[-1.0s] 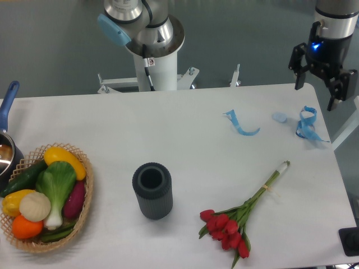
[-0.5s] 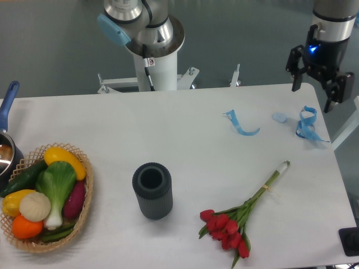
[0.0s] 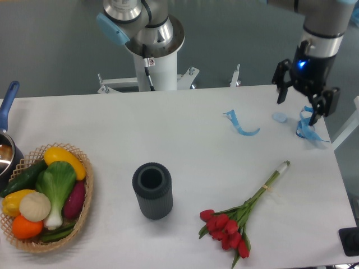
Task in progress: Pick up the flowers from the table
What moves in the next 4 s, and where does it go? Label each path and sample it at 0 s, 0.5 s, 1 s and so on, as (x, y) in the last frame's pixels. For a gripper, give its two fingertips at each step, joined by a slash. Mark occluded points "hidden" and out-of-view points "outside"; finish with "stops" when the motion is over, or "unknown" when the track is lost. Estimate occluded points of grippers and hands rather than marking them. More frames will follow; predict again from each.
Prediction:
dark gray ribbed vase: (153, 191) (153, 191) (153, 191) (151, 189) (146, 185) (141, 180) stops
gripper: (310, 122)/(280, 103) (299, 148)/(270, 128) (277, 179)/(253, 156) (267, 190)/(244, 168) (273, 201)/(249, 180) (270, 204)/(250, 187) (263, 202)/(253, 194) (260, 198)/(254, 194) (262, 189)/(256, 185)

